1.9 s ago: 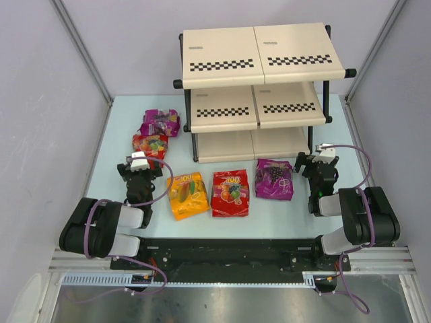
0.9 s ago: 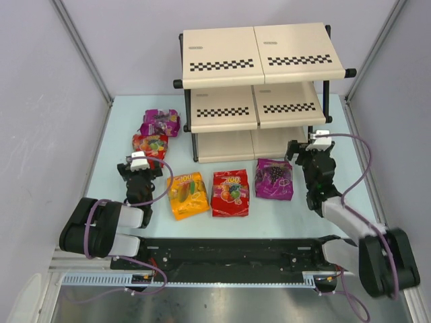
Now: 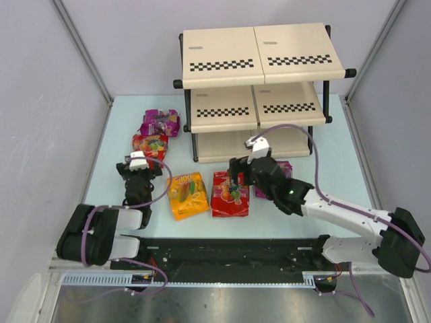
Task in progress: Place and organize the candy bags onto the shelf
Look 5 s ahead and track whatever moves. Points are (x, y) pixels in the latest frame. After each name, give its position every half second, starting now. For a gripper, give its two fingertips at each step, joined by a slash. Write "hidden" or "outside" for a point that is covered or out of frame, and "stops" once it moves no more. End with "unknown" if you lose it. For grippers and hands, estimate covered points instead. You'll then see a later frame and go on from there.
robot's left gripper: (130, 160)/(152, 156) (122, 154)/(143, 143) (151, 173)/(170, 165) (163, 199)/(179, 191) (169, 203)/(181, 198) (172, 205)/(183, 200) (175, 216)/(186, 210) (175, 211)/(184, 206) (174, 212)/(184, 207) (176, 211)/(184, 207) (182, 207)/(182, 207)
robot's right gripper: (229, 170)/(251, 163) (212, 183)/(233, 176) (194, 195)/(213, 189) (192, 197)/(205, 193) (192, 197)/(204, 194) (192, 195)/(204, 193) (194, 195)/(203, 193) (193, 197)/(203, 195) (192, 198)/(202, 198) (197, 205)/(205, 204) (200, 203)/(200, 203)

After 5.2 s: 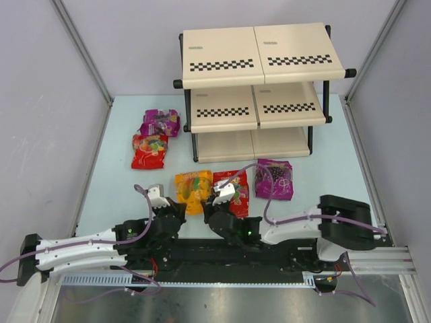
orange candy bag: (193, 192) (218, 166) (246, 113) (263, 51) (255, 39) stops
robot's left gripper: (185, 203)/(185, 203) (211, 181)/(211, 181) (235, 125)/(235, 125) (255, 63)/(255, 63) (245, 44)/(245, 44) (215, 31)/(244, 39) (177, 106)/(203, 111) (190, 181)/(211, 185) (202, 200)/(221, 204) (206, 204)/(224, 208) (222, 208)/(222, 208)
robot's right gripper: (202, 201)/(202, 201) (228, 179)/(228, 179) (263, 128)/(263, 128) (283, 62)/(283, 62) (271, 45)/(271, 45) (291, 35)/(303, 36) (301, 113)/(312, 112) (251, 189)/(262, 189) (241, 202)/(251, 202) (241, 203)/(251, 204) (243, 202)/(243, 202)

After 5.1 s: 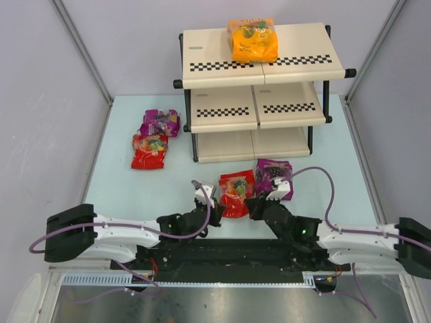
red candy bag: (236, 194) (260, 151) (274, 125) (277, 110) (276, 105) stops
robot's left gripper: (226, 205)/(226, 205) (253, 161)/(253, 161) (267, 134)/(267, 134) (268, 118)/(268, 118) (268, 110)/(268, 110) (259, 110)/(273, 116) (214, 138)/(234, 144) (164, 153)/(183, 149) (160, 155)/(180, 151) (157, 147)/(176, 141) (156, 153)/(172, 146)
robot's right gripper: (246, 199)/(246, 199) (277, 154)/(277, 154) (292, 130)/(292, 130) (292, 115)/(292, 115) (291, 106)/(291, 106) (296, 98)/(302, 100) (305, 123)/(313, 125) (299, 136)/(307, 138) (297, 141)/(306, 143) stops

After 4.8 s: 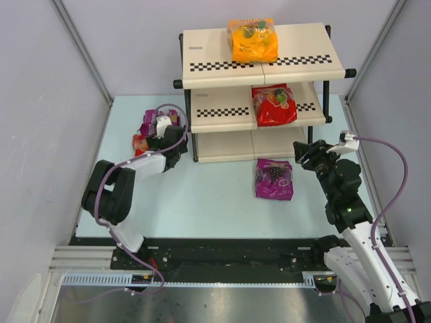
red candy bag: (150, 151) (150, 151) (150, 152) (148, 153) (148, 153) (149, 152) (149, 152) (177, 170) (211, 193) (211, 198) (212, 199)
robot's left gripper: (158, 152)/(177, 146) (157, 152)/(165, 148) (165, 150)/(165, 150) (179, 159)/(179, 159) (155, 155)/(174, 152) (151, 160)/(165, 161) (158, 160)/(158, 160) (177, 175)/(177, 175) (214, 209)/(216, 209) (218, 199)/(239, 202) (192, 208)/(212, 209)
robot's right gripper: (296, 142)/(305, 144) (296, 143)/(305, 145) (296, 144)/(305, 147) (296, 145)/(305, 148) (297, 147)/(306, 150) (295, 148)/(305, 150) (295, 148)/(304, 151) (296, 149)/(305, 152) (298, 159)/(308, 161) (293, 172)/(306, 175) (260, 188)/(274, 189)

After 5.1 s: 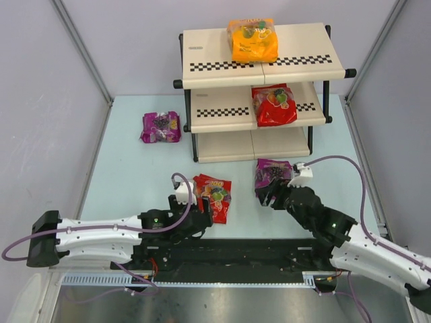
red candy bag: (274, 105) (274, 105) (274, 105) (274, 105) (274, 105) (276, 111) (278, 124) (271, 145) (268, 156) (271, 145) (271, 142)
robot's left gripper: (191, 208)/(211, 209) (186, 212)/(206, 213) (183, 212)/(203, 212) (182, 211)/(202, 211) (181, 209)/(201, 210) stops
robot's right gripper: (257, 189)/(271, 190) (236, 204)/(250, 206) (282, 146)/(296, 153) (296, 119)/(310, 124) (291, 107)/(306, 110) (289, 107)/(291, 107) (291, 128)/(291, 128) (275, 170)/(275, 170) (279, 159)/(279, 159) (281, 143)/(281, 143) (286, 140)/(294, 142)

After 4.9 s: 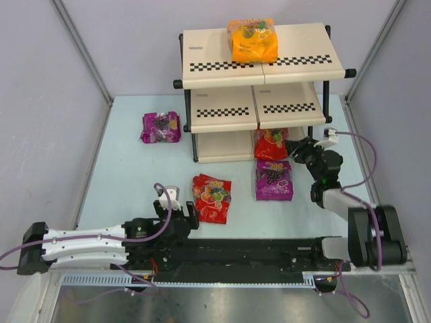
red candy bag: (212, 199) (212, 199) (212, 199) (211, 199) (213, 198) (218, 191) (227, 174) (236, 158) (238, 146) stops
robot's left gripper: (178, 210)/(198, 210) (181, 212)/(201, 213) (185, 213)/(204, 214) (187, 213)/(205, 214) (198, 213)/(198, 213) (211, 204)/(211, 204) (220, 179)/(220, 179) (224, 157)/(224, 157) (224, 148)/(224, 148) (224, 147)/(227, 147) (215, 152)/(227, 154)
robot's right gripper: (286, 140)/(293, 142) (247, 189)/(255, 189) (225, 218)/(237, 216) (219, 215)/(231, 214) (220, 211)/(220, 211) (226, 198)/(226, 198) (236, 170)/(236, 170) (248, 154)/(248, 154) (250, 147)/(250, 147) (248, 144)/(253, 144) (268, 150)/(279, 151)

